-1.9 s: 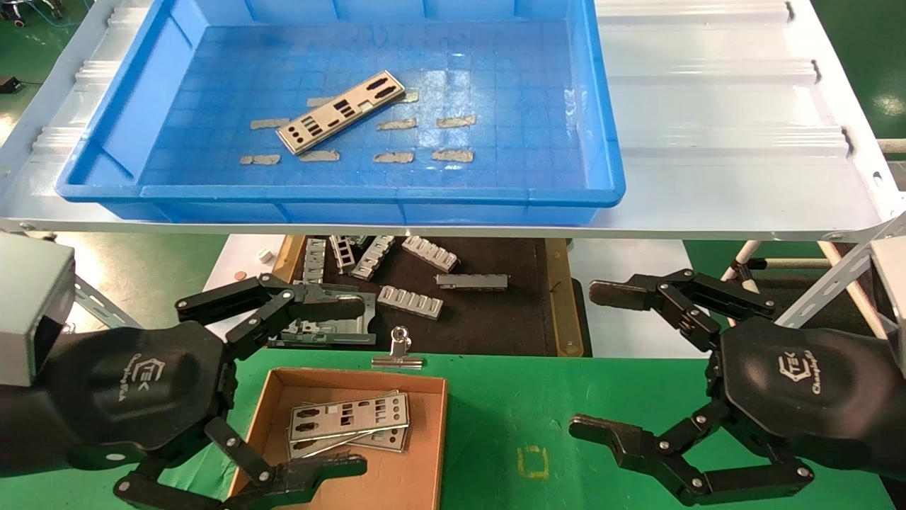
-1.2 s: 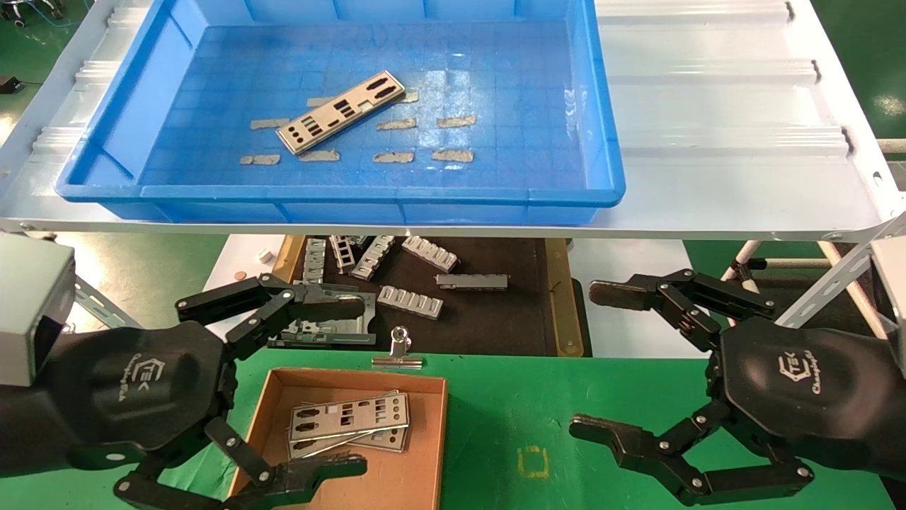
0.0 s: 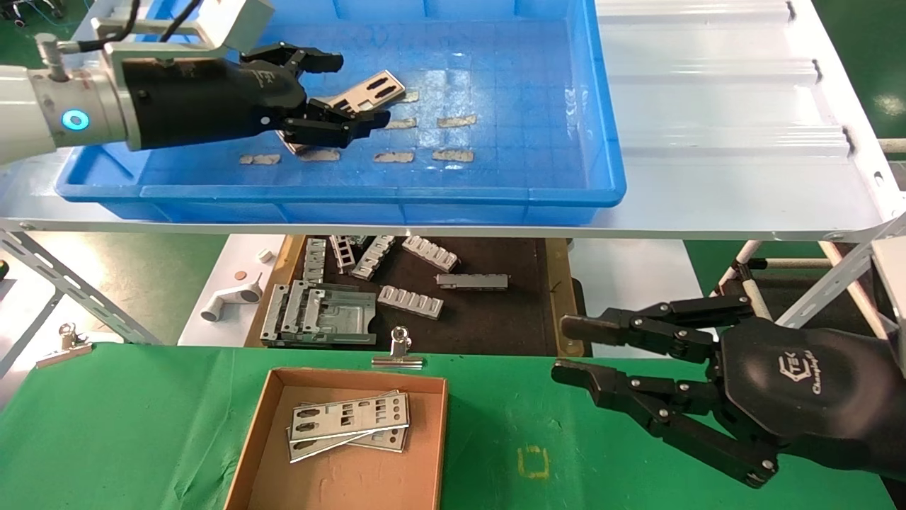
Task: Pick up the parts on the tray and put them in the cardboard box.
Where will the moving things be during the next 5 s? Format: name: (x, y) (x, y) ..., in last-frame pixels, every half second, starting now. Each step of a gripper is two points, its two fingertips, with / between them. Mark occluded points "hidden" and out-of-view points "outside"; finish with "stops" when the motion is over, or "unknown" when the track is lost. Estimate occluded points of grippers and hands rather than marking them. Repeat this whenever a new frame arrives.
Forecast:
silver metal I/O shield plate: (341, 111) (341, 111) (341, 111) (336, 102) (332, 94) (331, 62) (335, 149) (333, 317) (344, 418) (346, 450) (345, 455)
left gripper: (341, 62)/(389, 118) (343, 68)/(391, 120) (343, 75)/(389, 119) (344, 67)/(382, 102) (345, 60)/(375, 85) (350, 25)/(377, 51) (372, 112)/(381, 155) (369, 289)/(368, 344) (377, 400)/(376, 442) (381, 388)/(383, 428) (384, 367)/(390, 422)
right gripper: (563, 326)/(553, 371) (559, 343)/(556, 353) (559, 343)/(556, 353) (559, 343)/(556, 353) (559, 343)/(556, 353) (559, 343)/(556, 353) (559, 343)/(556, 353) (559, 343)/(556, 353) (559, 343)/(556, 353) (559, 343)/(556, 353) (561, 335)/(556, 361)

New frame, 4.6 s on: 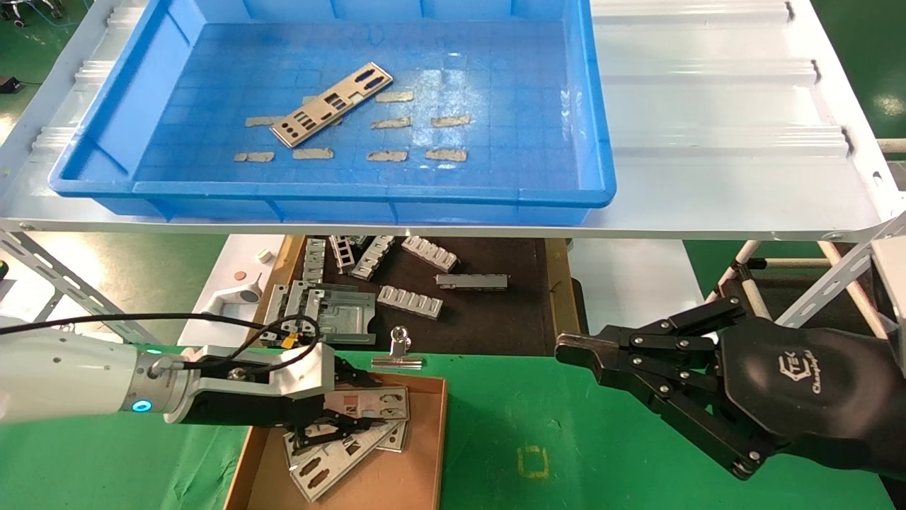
left gripper: (381, 381)/(384, 421) (385, 364)/(391, 423) (389, 346)/(399, 425) (394, 329)/(406, 426) (383, 311)/(394, 432) (363, 309)/(365, 469) (362, 308)/(362, 471) (362, 306)/(364, 467) stops
right gripper: (559, 343)/(556, 353) (562, 333)/(556, 364) (565, 324)/(555, 374) (568, 315)/(555, 385) (584, 298)/(566, 414) (591, 292)/(571, 425) stops

